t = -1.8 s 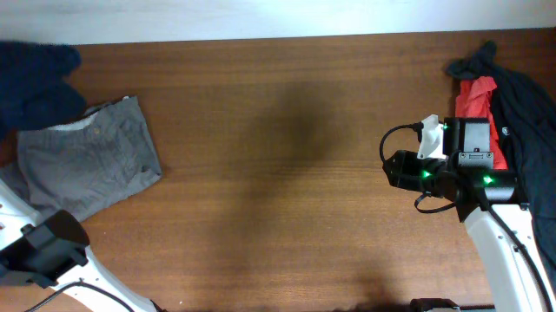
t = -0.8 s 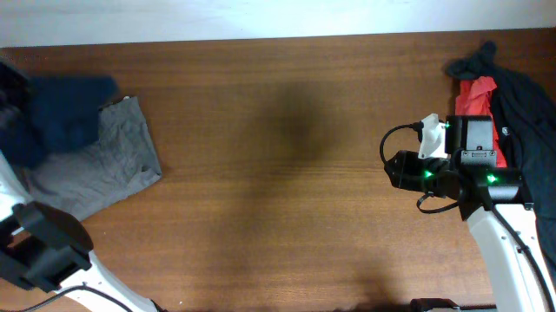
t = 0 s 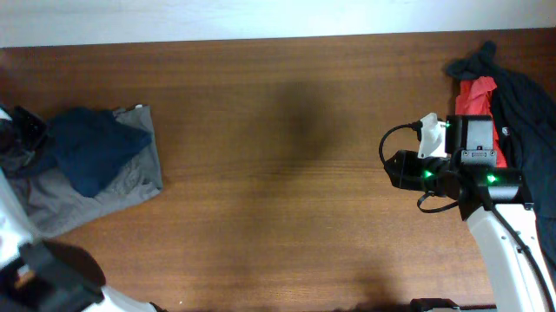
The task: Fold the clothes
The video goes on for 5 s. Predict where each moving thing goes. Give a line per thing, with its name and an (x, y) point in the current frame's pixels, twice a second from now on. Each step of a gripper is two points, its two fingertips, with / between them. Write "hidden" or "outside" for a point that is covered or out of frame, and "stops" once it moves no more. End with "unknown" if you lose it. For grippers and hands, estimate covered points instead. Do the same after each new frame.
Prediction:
folded navy garment: (85, 149) (78, 162) (87, 165) stops
dark green T-shirt: (528, 143) (528, 143) (528, 143) (528, 143) (528, 143) (528, 143) (528, 143) (528, 143) (528, 143) (514, 139) (492, 134)
robot's left gripper: (47, 152)/(53, 144) (24, 157)/(24, 157) (100, 202)/(100, 202) (91, 152)/(91, 152) (138, 98)/(184, 98) (161, 98)/(209, 103) (162, 104)/(210, 109) stops
robot's right gripper: (386, 164)/(400, 166) (386, 163)/(400, 164) (386, 163)/(400, 164) (386, 163)/(400, 164) (387, 152)/(405, 153) (398, 124)/(447, 117) (431, 112)/(481, 123) (534, 131)/outside (524, 137)/(547, 170) (524, 149)/(524, 149) (551, 70)/(551, 70)

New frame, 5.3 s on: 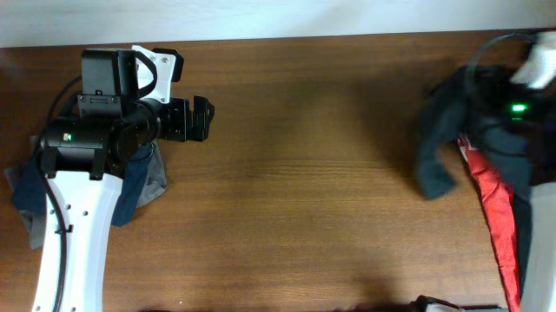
dark green T-shirt: (478, 130) (395, 157) (341, 175) (344, 175) (343, 175) (395, 142) (401, 131) (354, 151) (358, 148) (362, 146) (363, 146)
robot's left gripper: (162, 105)/(210, 109) (162, 105)/(210, 109) (162, 108)/(210, 113) (189, 116)/(232, 125) (189, 118)/(232, 127) (189, 118)/(232, 126) (185, 117)/(229, 125) (201, 116)/(242, 129) (258, 114)/(289, 141) (295, 119)/(317, 148) (304, 125)/(319, 146)
robot's right gripper: (457, 71)/(457, 71) (342, 110)/(342, 110) (342, 122)/(373, 114) (360, 129)/(395, 131) (342, 175)/(353, 176) (379, 95)/(379, 95) (402, 61)/(402, 61) (382, 72)/(382, 72) (372, 77)/(372, 77) (373, 77)/(373, 77) (377, 78)/(377, 78)

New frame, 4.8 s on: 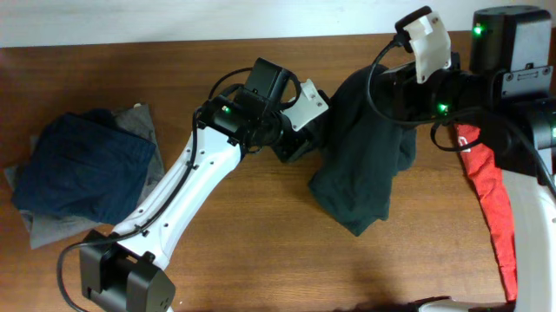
dark green T-shirt: (363, 146) (363, 146) (362, 145) (352, 140) (328, 125) (291, 124) (249, 136) (230, 140) (243, 140) stops
robot's left gripper: (303, 129)/(314, 143) (309, 127)/(324, 148) (319, 138)/(319, 138) (258, 92)/(258, 92) (184, 62)/(184, 62) (161, 25)/(161, 25) (186, 14)/(186, 14) (181, 1)/(181, 1) outside outside outside
robot's right gripper: (377, 78)/(377, 78) (377, 78)/(377, 78) (374, 77)/(375, 77) (391, 74)/(392, 74) (394, 79)/(396, 78) (379, 84)/(401, 77) (317, 90)/(336, 69) (258, 112)/(265, 81) (215, 100)/(218, 84) (206, 101)/(214, 71) (219, 72)/(219, 71)

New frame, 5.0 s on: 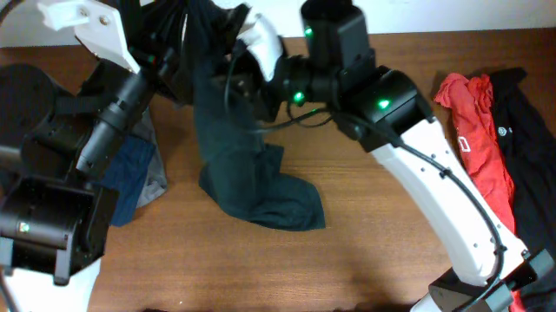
dark green T-shirt: (243, 140) (262, 113) (308, 130) (295, 110) (307, 106) (311, 103) (305, 106) (303, 117) (299, 127) (283, 131) (267, 135)
robot's left gripper: outside (159, 11)/(159, 11) (134, 16)/(190, 35) (179, 67)/(235, 98) (224, 90)/(264, 132) (254, 117)/(284, 169) (299, 114)/(306, 128) (287, 107)/(287, 107) (262, 79)/(262, 79) (236, 24)/(236, 24) outside
robot's right gripper: (219, 72)/(219, 71) (303, 41)/(304, 41) (321, 42)/(321, 41) (323, 20)/(324, 19) (332, 2)/(333, 2) outside outside (334, 2)/(334, 1) (347, 44)/(348, 44) (338, 108)/(349, 102) (313, 126)/(323, 118)

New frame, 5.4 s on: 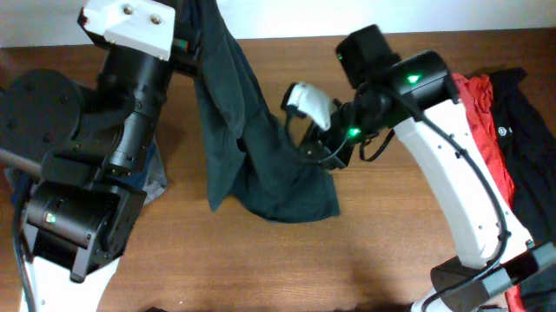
dark green T-shirt: (254, 139) (234, 131) (218, 128) (206, 124) (201, 121) (196, 118) (195, 118) (227, 115) (283, 97) (286, 126) (289, 155)
robot's left gripper: outside outside outside outside outside outside outside outside outside (6, 110)/(6, 110) (145, 25)/(145, 25)
robot's right gripper: (291, 163)/(296, 150) (240, 181)/(244, 165) (204, 174)/(208, 155) (194, 176)/(198, 158) (191, 175)/(195, 156) (185, 164)/(195, 140) (190, 163)/(190, 163) (302, 103)/(302, 103) (462, 103)/(462, 103) (529, 137)/(530, 137) (422, 87)/(423, 87)

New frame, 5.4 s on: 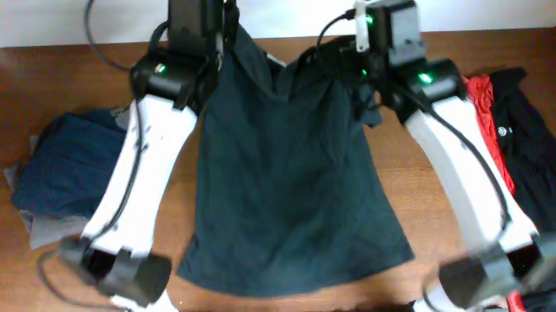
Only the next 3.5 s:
dark green T-shirt: (291, 178) (291, 174) (290, 170) (290, 168) (290, 168) (291, 169) (291, 170) (301, 166)
robot's left gripper: outside (136, 12)/(186, 16) (121, 77)/(175, 82) (170, 153)/(211, 153) (176, 183)/(214, 181) (182, 190)/(211, 189) (195, 198)/(195, 198) (198, 220)/(198, 220)
robot's right gripper: (354, 49)/(360, 47) (396, 59)/(418, 59) (403, 105)/(430, 106) (373, 164)/(395, 167) (367, 187)/(388, 192) (377, 195)/(396, 201) (389, 201)/(389, 201) (441, 190)/(441, 190)

